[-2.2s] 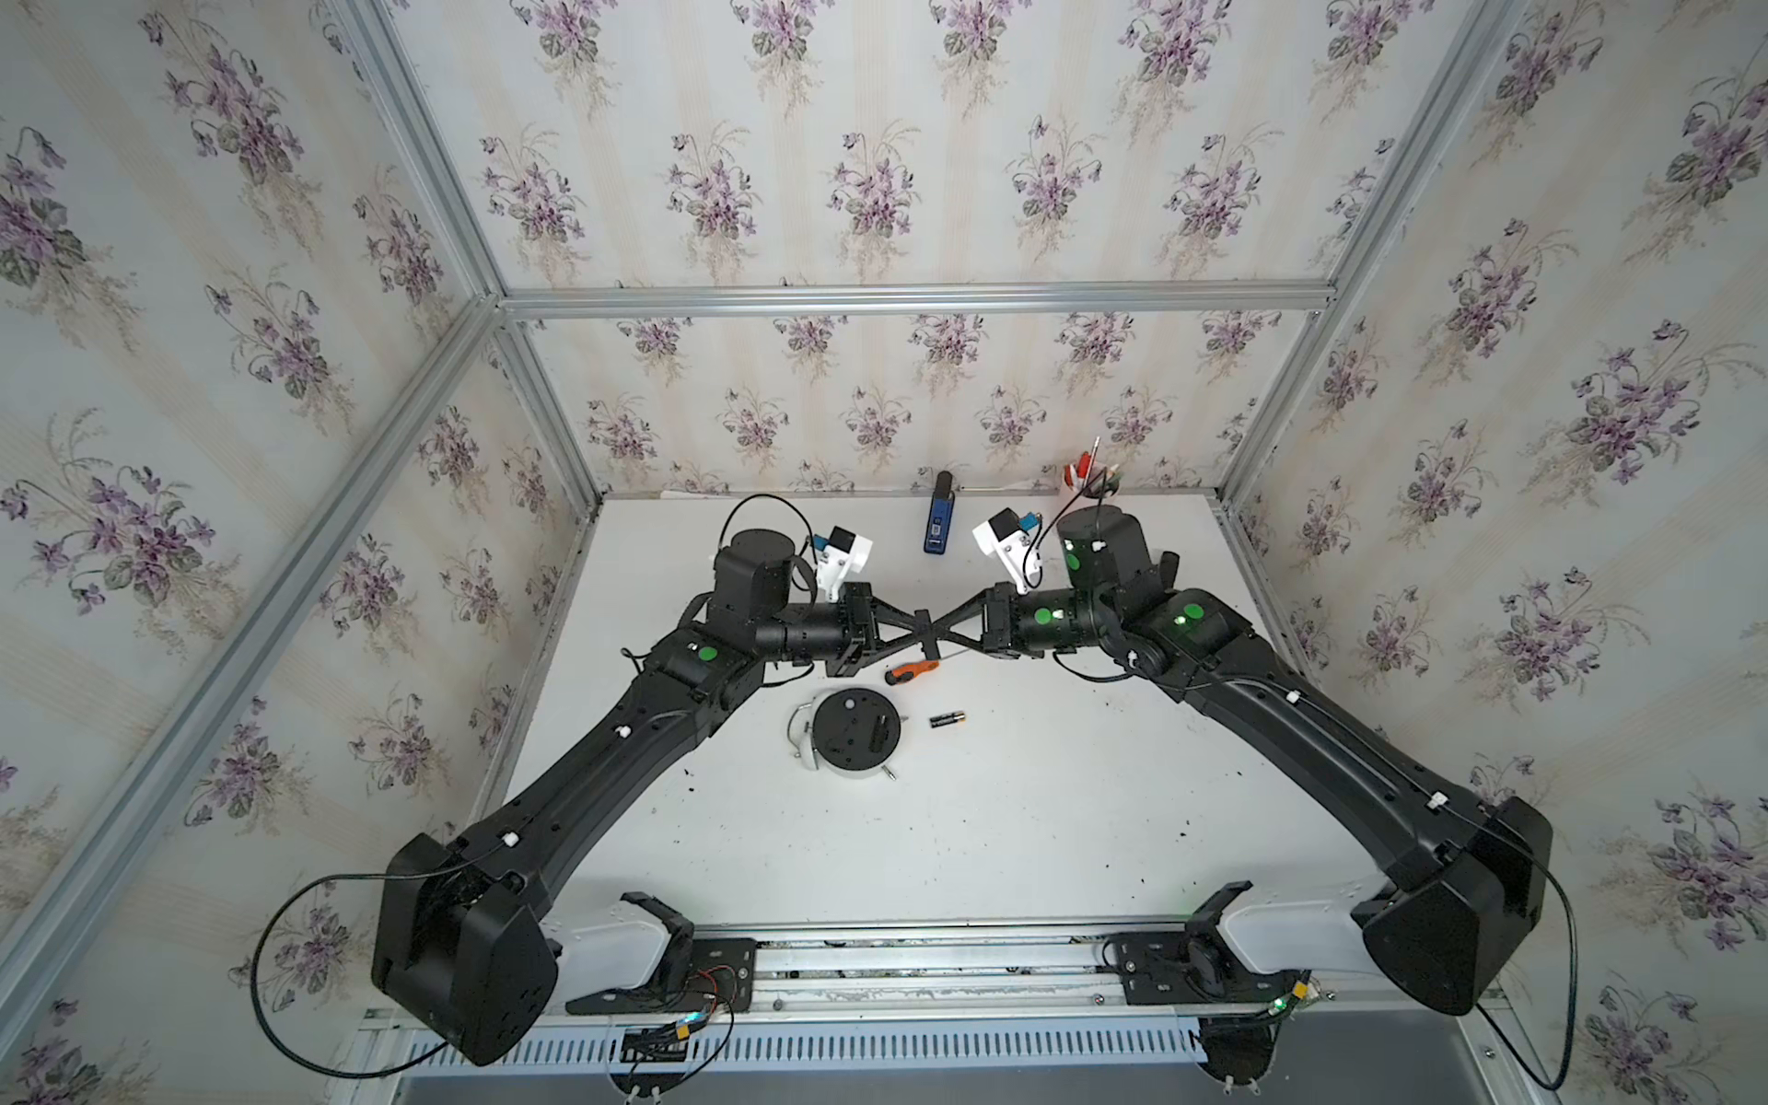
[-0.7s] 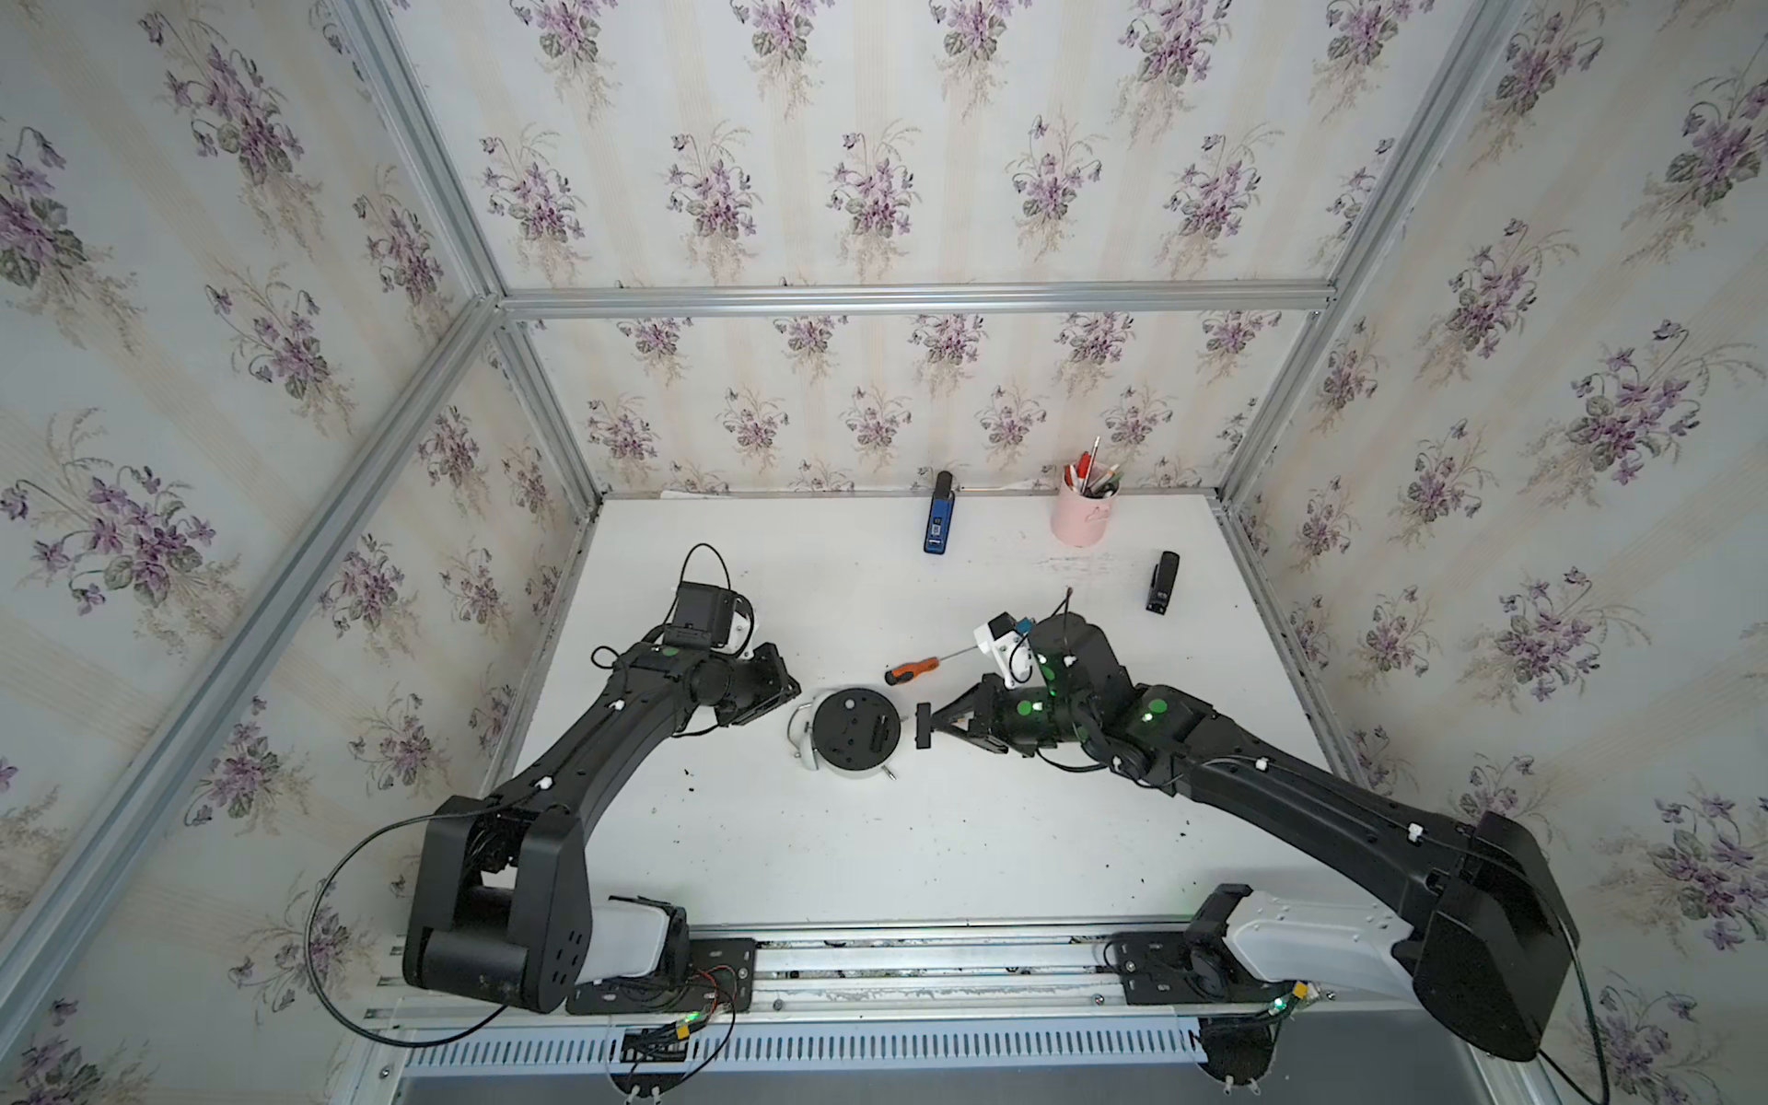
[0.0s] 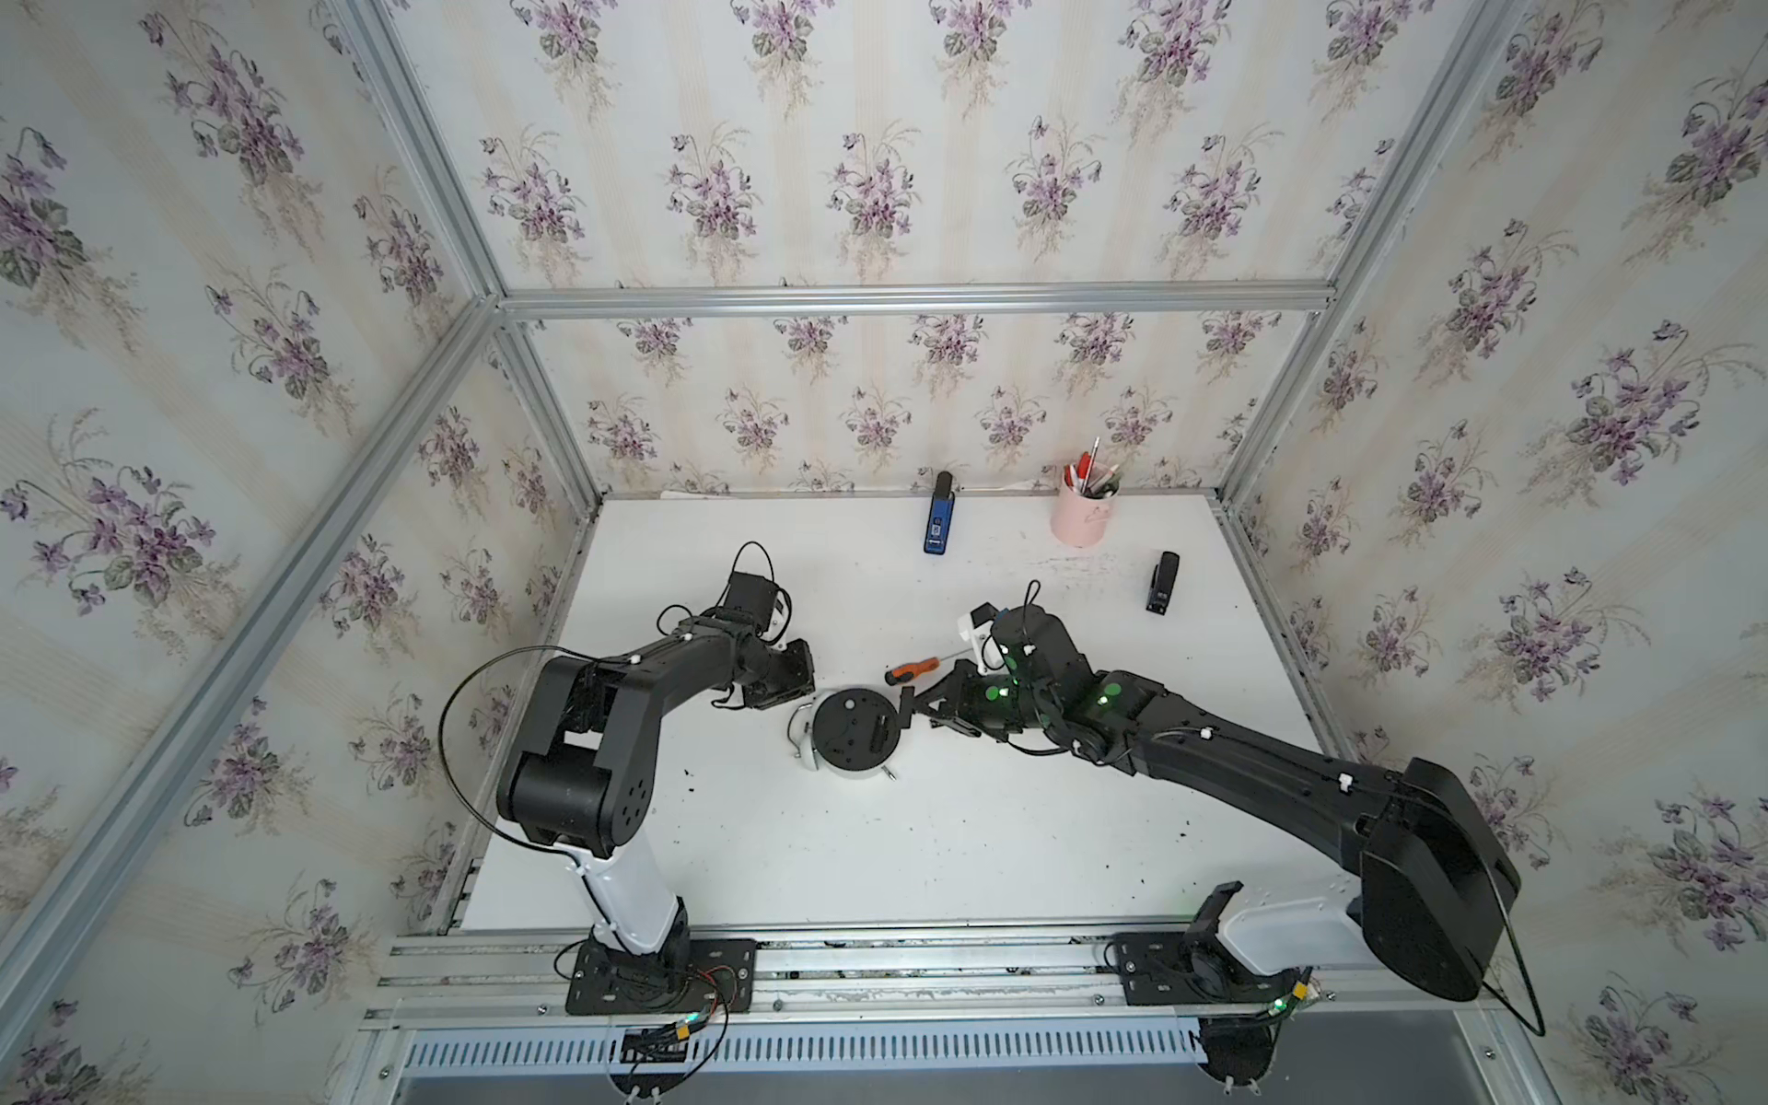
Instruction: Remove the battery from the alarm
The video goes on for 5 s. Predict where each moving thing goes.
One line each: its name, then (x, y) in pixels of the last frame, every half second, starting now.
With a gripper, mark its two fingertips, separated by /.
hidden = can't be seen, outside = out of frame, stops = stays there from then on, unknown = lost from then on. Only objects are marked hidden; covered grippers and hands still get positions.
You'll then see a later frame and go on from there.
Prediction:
white twin-bell alarm clock: (848, 729) (867, 749) stops
black battery cover: (906, 707) (909, 718) (920, 727) (914, 746) stops
robot's left gripper: (809, 688)/(813, 687) (820, 724)/(823, 723) (808, 730)/(824, 724) (828, 719)/(846, 713) (834, 736)/(852, 730) stops
robot's right gripper: (915, 702)/(916, 703) (918, 712)/(919, 713) (928, 721)/(930, 721) (927, 741)/(929, 741) stops

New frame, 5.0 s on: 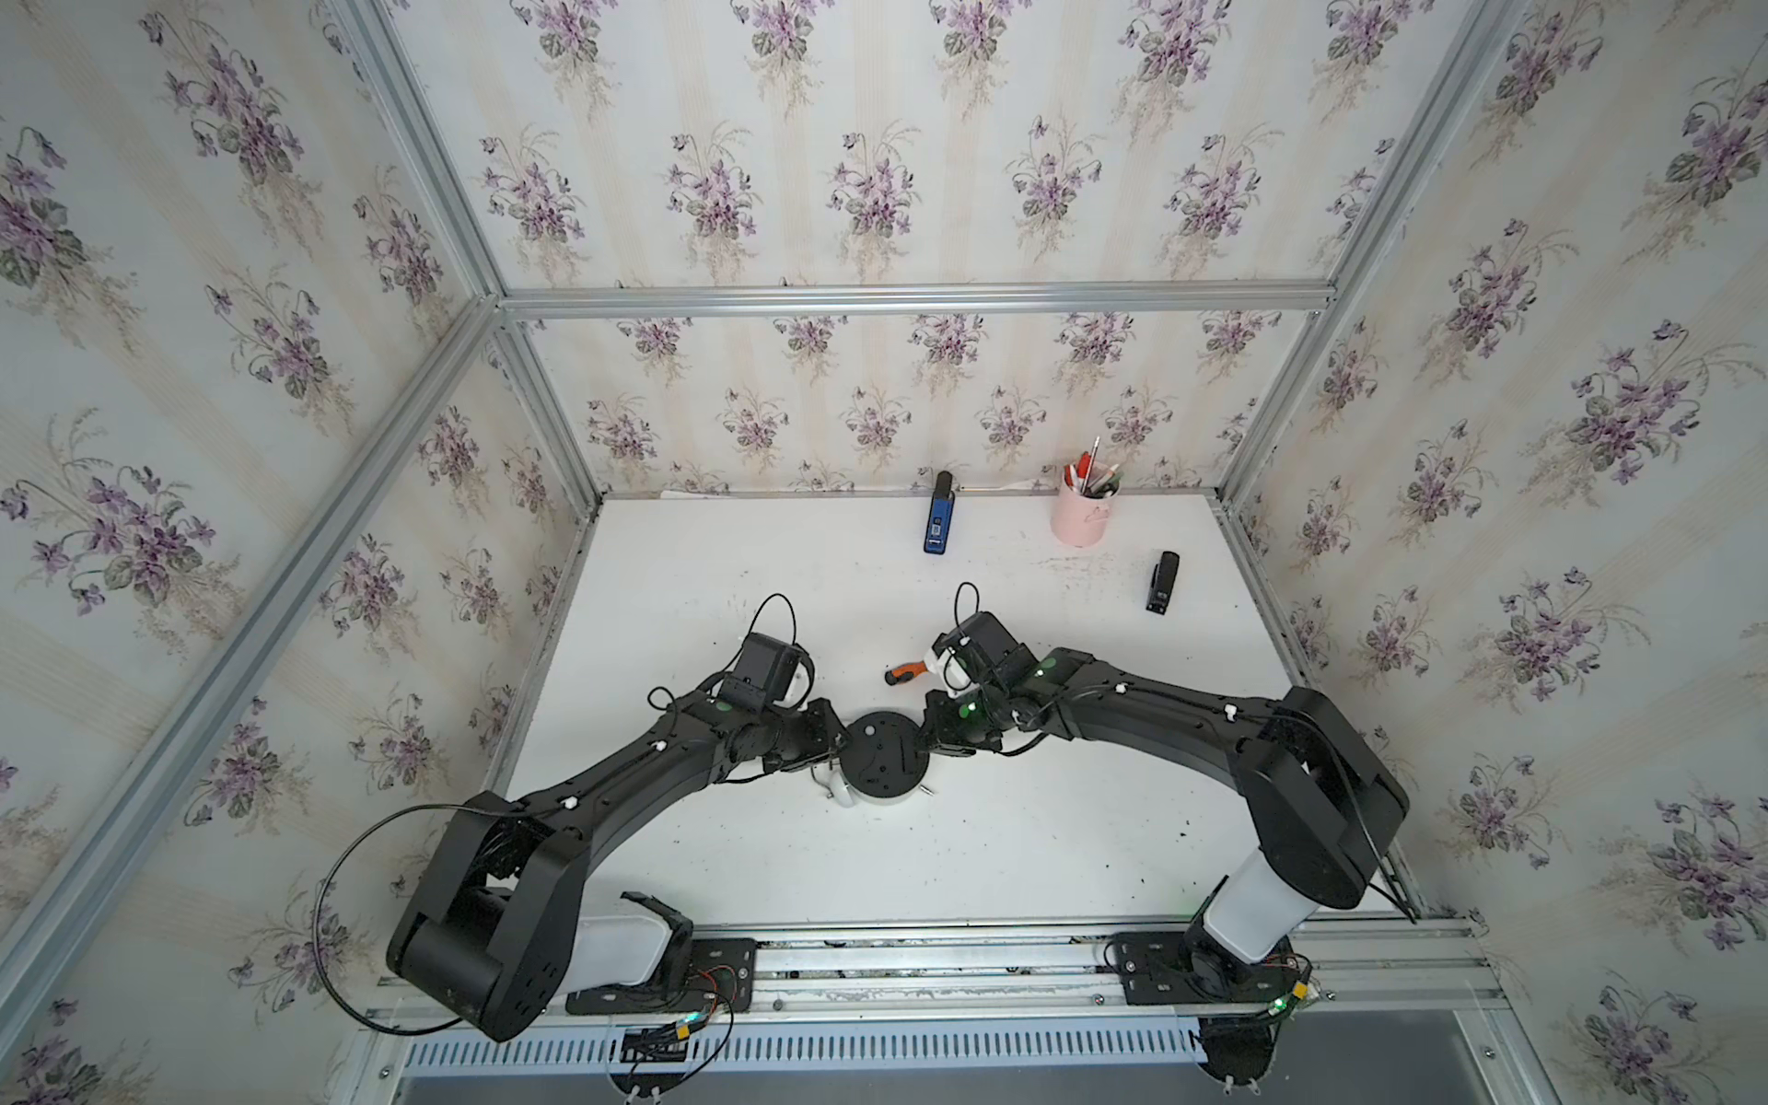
white twin-bell alarm clock: (876, 757) (876, 757) (876, 754) (887, 751) (901, 749) (903, 749) (903, 749) (903, 749) (920, 746) stops
black battery cover: (909, 749) (909, 749) (909, 746) (920, 743) (931, 740) (937, 740) (937, 740) (937, 740) (953, 740) stops
robot's right gripper: (915, 744)/(917, 744) (914, 744)/(915, 744) (913, 744)/(915, 745) (910, 736)/(930, 739) (919, 729)/(945, 732) (929, 722)/(962, 724) (931, 727)/(933, 728) (933, 733)/(935, 733) (936, 717)/(938, 717) (952, 735)/(954, 736) (957, 725)/(958, 725)

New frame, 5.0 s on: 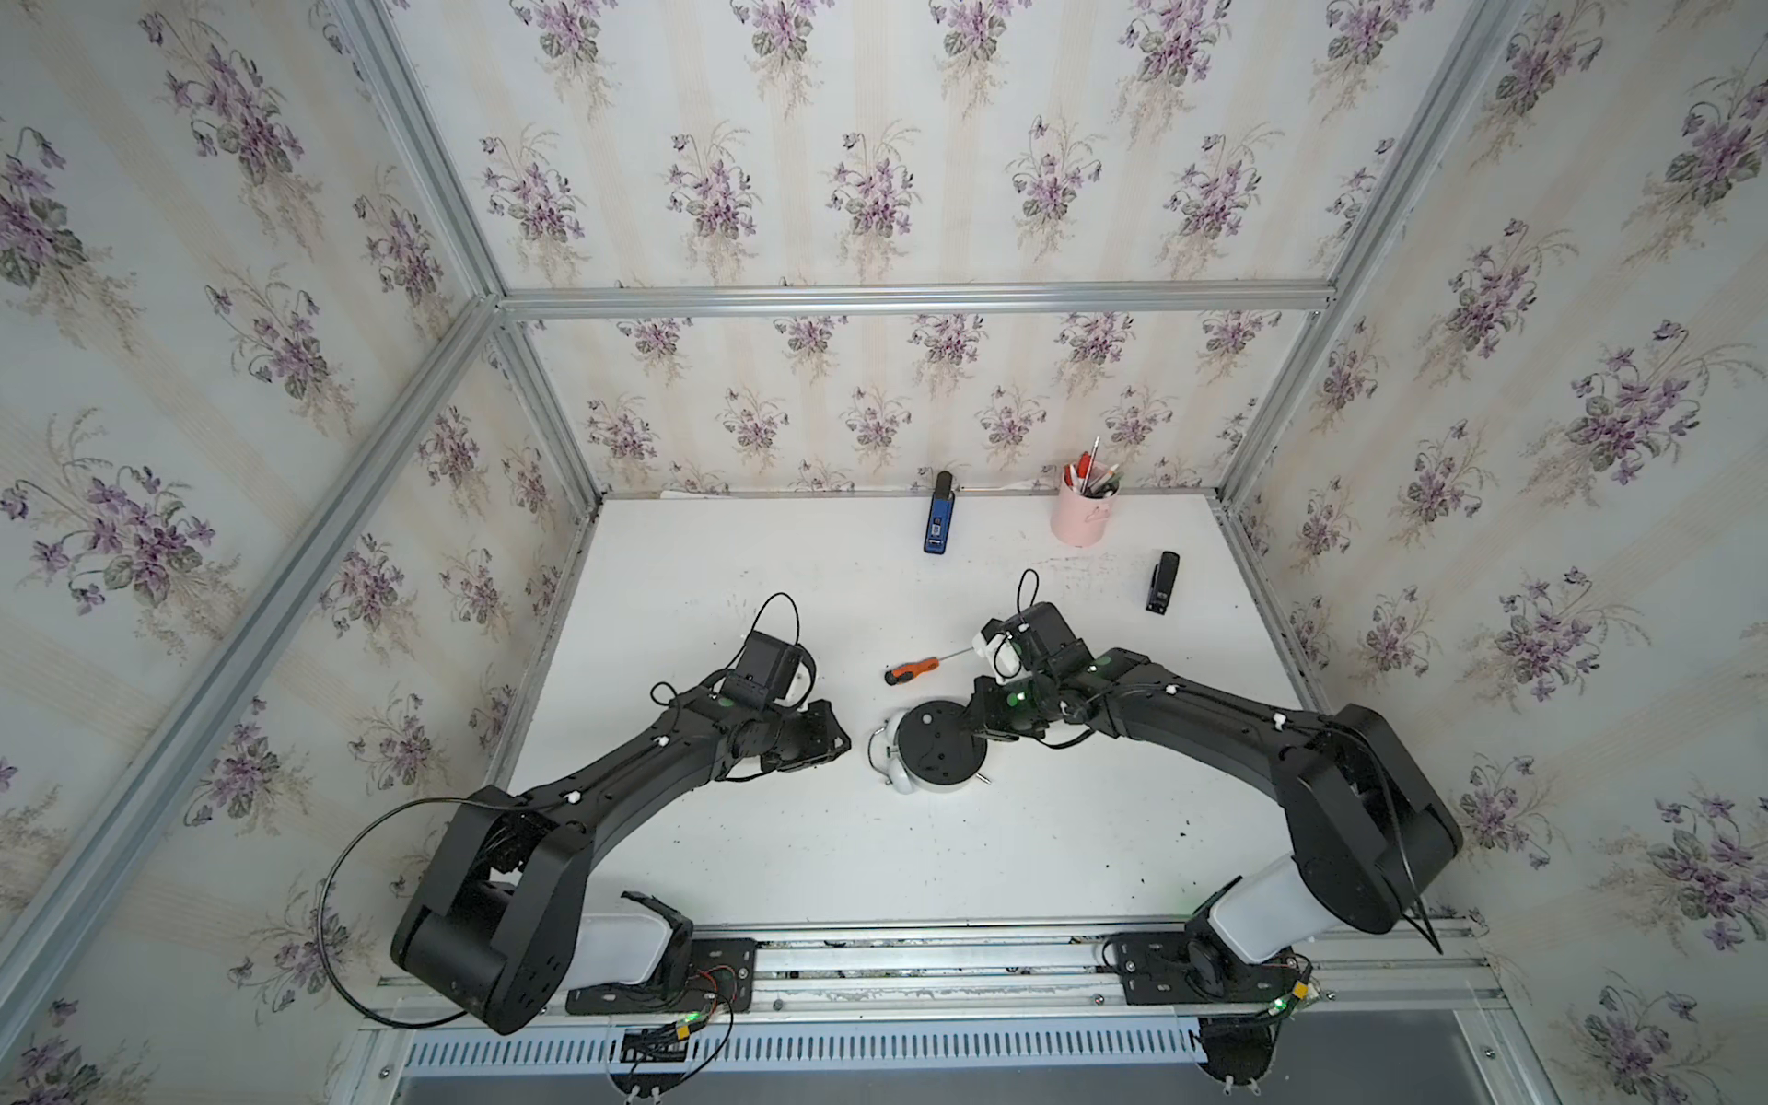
white twin-bell alarm clock: (934, 746) (934, 746) (934, 746) (934, 746) (939, 743) (937, 731) (893, 727) (832, 739) (801, 785) (814, 776) (818, 769)
robot's left gripper: (834, 749)/(850, 745) (841, 746)/(867, 736) (871, 738)/(892, 724) (855, 770)/(878, 756) (873, 756)/(883, 750) (882, 748)/(884, 747) (861, 694)/(862, 694) (808, 715)/(810, 715) (796, 740)/(798, 741) (849, 750)/(854, 753) (878, 757)/(898, 767)
robot's right gripper: (957, 725)/(958, 725) (983, 710)/(1023, 732) (975, 727)/(1003, 751) (975, 721)/(1001, 741) (977, 726)/(1004, 744) (979, 731)/(1006, 750) (979, 716)/(1006, 733) (984, 717)/(1011, 732) (990, 728)/(1017, 743) (998, 739)/(1026, 754) (1004, 744)/(1032, 759)

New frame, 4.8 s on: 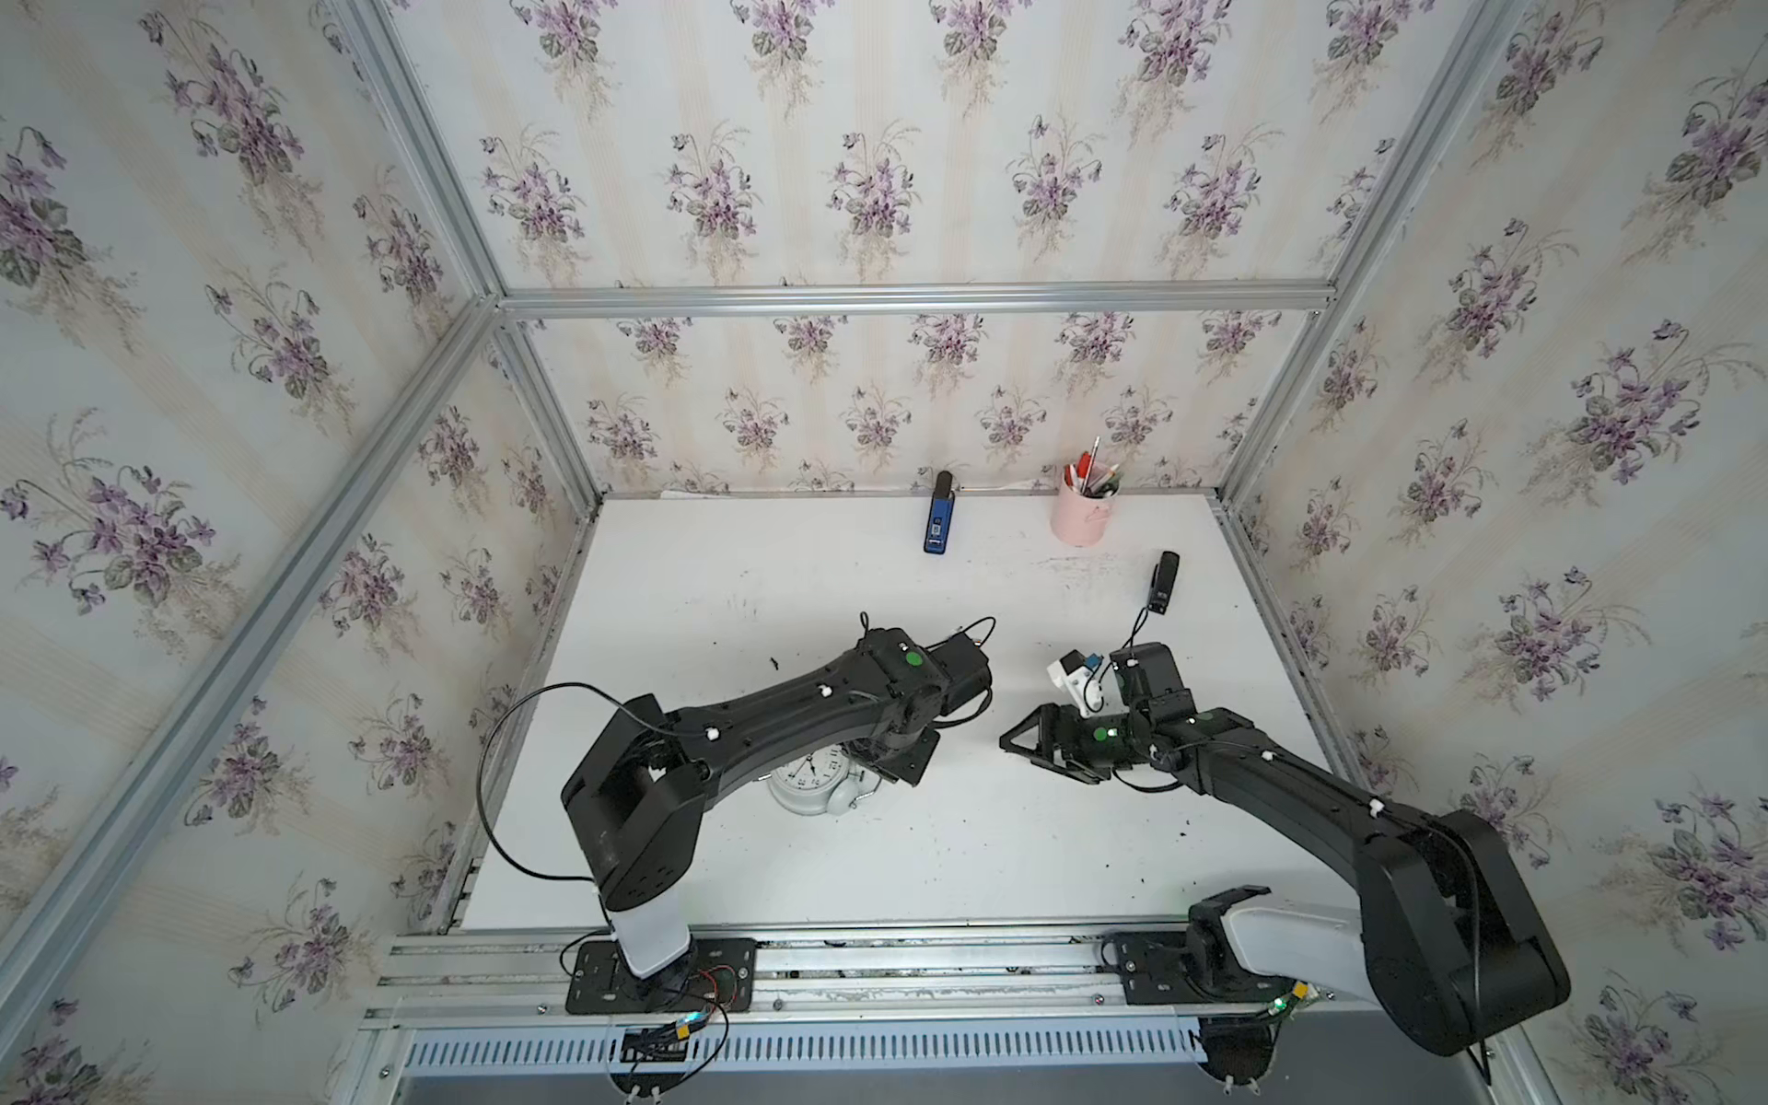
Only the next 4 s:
white twin-bell alarm clock: (818, 771) (818, 765) (818, 765) (818, 765) (851, 765) (862, 749) stops
robot's left gripper: (873, 759)/(884, 765) (823, 689)/(864, 695) (788, 688)/(796, 689) (751, 769)/(758, 768) (789, 796)/(797, 796) (857, 798)/(868, 798) (832, 743)/(899, 741) (616, 681)/(688, 666) (665, 646)/(730, 645)
robot's right gripper: (1002, 742)/(1030, 758) (992, 789)/(1009, 800) (856, 844)/(858, 844) (862, 823)/(863, 824) (901, 784)/(902, 785) (914, 717)/(915, 717) (958, 646)/(1007, 658) (1123, 653)/(1194, 668) (1143, 630)/(1212, 646)

